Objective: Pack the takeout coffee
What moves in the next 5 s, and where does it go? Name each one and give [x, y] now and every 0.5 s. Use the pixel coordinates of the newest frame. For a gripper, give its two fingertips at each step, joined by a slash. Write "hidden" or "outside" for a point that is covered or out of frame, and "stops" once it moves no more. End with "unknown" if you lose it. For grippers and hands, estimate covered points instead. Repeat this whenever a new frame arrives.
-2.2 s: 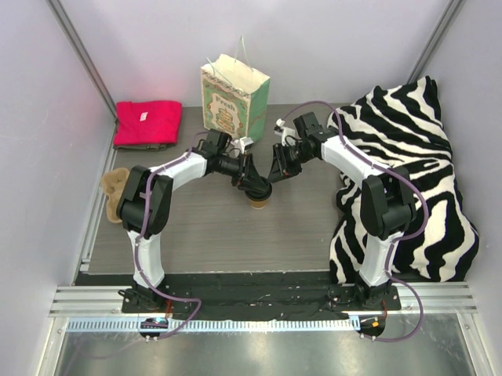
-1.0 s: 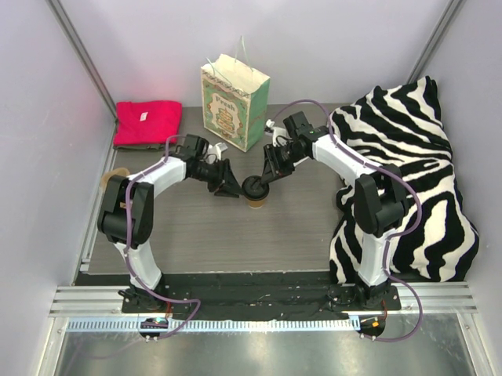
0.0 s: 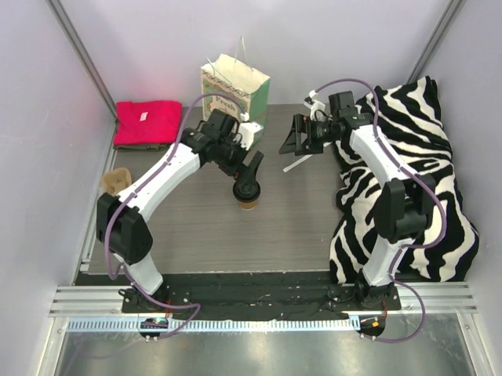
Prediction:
brown coffee cup with black lid: [247, 194] [247, 194] [247, 194] [246, 193] [222, 183] [179, 170] [158, 166] stops
robot's left gripper: [235, 168]/[254, 182] [236, 178]/[254, 194] [240, 181]/[257, 197] [239, 181]/[254, 196] [231, 176]/[246, 190] [160, 156]/[178, 164] [145, 156]/[168, 164] [116, 152]/[140, 162] [109, 185]/[124, 197] [116, 190]/[127, 203] [119, 198]/[125, 205]

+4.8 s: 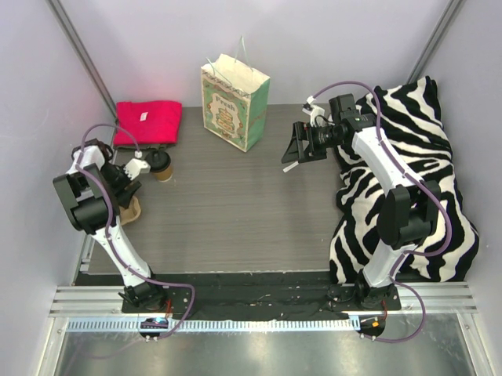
brown cardboard cup carrier: [125, 196] [132, 187] [178, 162] [198, 183] [198, 188] stops
green and cream paper bag: [235, 103] [235, 103] [235, 103] [235, 103] [235, 103] [235, 103] [236, 103] [237, 104] [255, 138] [244, 177] [247, 178]
robot's left gripper: [120, 197]/[128, 207] [116, 185]/[122, 192] [185, 147]/[189, 157] [199, 184]/[202, 192] [198, 179]/[206, 199] [202, 156]/[214, 177] [192, 150]/[208, 170] [184, 139]/[204, 157] [176, 121]/[202, 133] [183, 135]/[208, 143] [192, 136]/[214, 145]
robot's right gripper: [283, 161]/[299, 161] [283, 161]/[299, 161] [283, 160]/[299, 160] [291, 153]/[308, 152] [294, 80]/[315, 75] [261, 69]/[282, 64] [262, 75]/[274, 72] [263, 80]/[263, 80] [279, 106]/[279, 106] [272, 167]/[284, 168] [269, 133]/[289, 125]

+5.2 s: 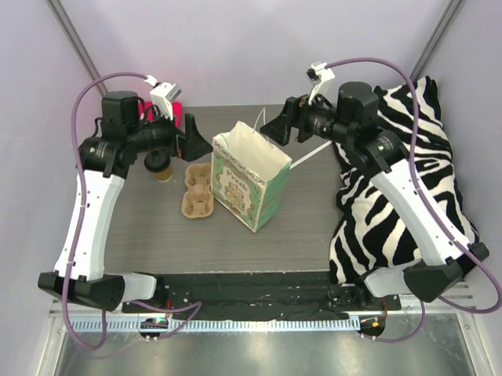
green and cream paper bag: [249, 177] [247, 178] [249, 178] [250, 177] [248, 179] [260, 178] stops
robot's left gripper: [190, 138]/[213, 147] [196, 147]/[215, 152] [213, 153]/[224, 153] [218, 155]/[229, 154] [225, 148]/[231, 146] [226, 150]/[227, 150] [226, 161]/[227, 161] [226, 165]/[226, 165] [229, 172]/[230, 172] [235, 174]/[235, 174] [238, 175]/[239, 175]
robot's right gripper: [262, 128]/[281, 119] [249, 126]/[266, 119] [249, 120]/[256, 117] [252, 121]/[253, 121] [255, 119]/[255, 119] [272, 130]/[272, 130] [301, 139]/[301, 139] [296, 152]/[296, 152] [291, 159]/[291, 159] [289, 163]/[289, 163] [287, 167]/[287, 167]

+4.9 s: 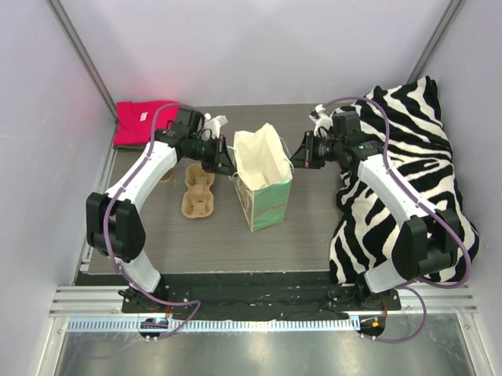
robot's left gripper: [237, 174]/[238, 174] [240, 176]/[240, 176] [240, 178]/[240, 178] [240, 180]/[240, 180] [239, 179]/[241, 178] [234, 164]/[243, 164] [229, 156]/[244, 157] [228, 152]/[245, 154] [223, 145]/[239, 147] [217, 143]/[232, 144] [193, 142]/[208, 142]
robot's right gripper: [288, 165]/[288, 165] [286, 171]/[286, 171] [286, 173]/[286, 173] [286, 175]/[286, 175] [287, 175]/[287, 175] [286, 160]/[294, 160] [287, 153]/[302, 152] [289, 136]/[308, 123] [276, 127]/[289, 103] [262, 139]/[266, 112] [266, 131]/[266, 130]

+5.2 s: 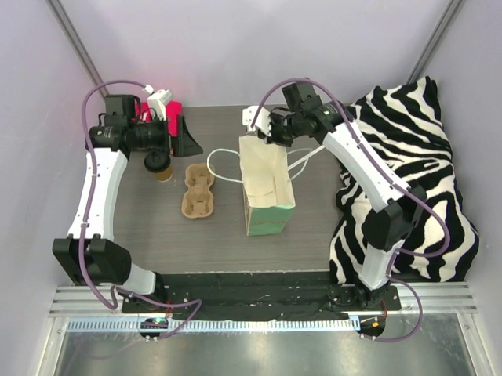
brown cardboard cup carrier: [198, 190] [198, 190] [198, 190] [198, 190] [201, 192] [206, 180] [212, 144] [230, 125] [261, 168] [265, 201] [260, 207]
green and cream paper bag: [267, 186] [274, 187] [280, 184] [277, 182] [268, 188] [266, 194] [273, 196] [277, 198] [269, 201] [265, 203] [262, 209]
robot's left gripper: [184, 147]/[203, 150] [179, 146]/[197, 157] [185, 159]/[193, 175] [194, 161]/[199, 176] [198, 168]/[200, 176] [197, 172]/[198, 172] [180, 129]/[180, 129] [189, 85]/[190, 86] [255, 143]/[255, 144] [266, 171]/[266, 172] [262, 183]/[262, 184]
robot's right gripper: [266, 140]/[266, 140] [276, 145]/[276, 144] [277, 147]/[277, 147] [275, 147]/[275, 147] [274, 149]/[274, 149] [275, 159]/[275, 159] [281, 161]/[281, 161] [281, 162]/[281, 161] [281, 162]/[281, 162] [277, 166]/[277, 166] [271, 173]/[271, 173]

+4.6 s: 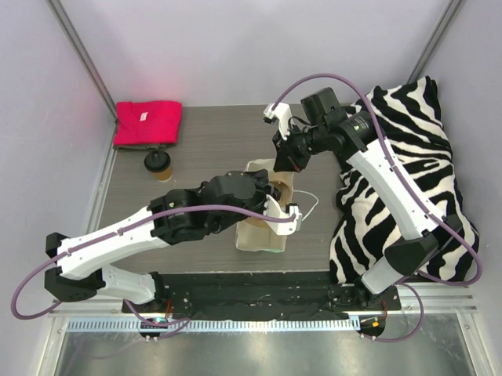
brown cardboard cup carrier: [264, 202] [259, 208] [256, 214] [254, 217] [253, 215] [252, 217] [251, 222] [251, 224] [252, 222] [254, 213] [250, 200]
green and cream paper bag: [265, 205] [260, 211] [259, 216] [257, 219] [257, 219] [256, 218] [254, 218] [252, 217] [253, 215] [264, 207] [253, 192]
robot's left gripper: [266, 174]/[266, 174] [259, 182]/[259, 183] [258, 193]/[258, 193] [254, 192]/[254, 193] [253, 188]/[253, 189] [251, 190]/[251, 193] [247, 185]/[248, 201] [248, 178]/[250, 203] [240, 154]/[249, 186] [182, 129]/[207, 145] [175, 151]/[198, 150]
robot's right gripper: [275, 168]/[275, 168] [271, 174]/[271, 174] [269, 179]/[269, 178] [268, 180]/[268, 179] [268, 180]/[268, 180] [268, 180]/[268, 180] [267, 179]/[267, 179] [267, 179]/[267, 179] [268, 178]/[268, 178] [273, 175]/[273, 175] [281, 156]/[282, 156]

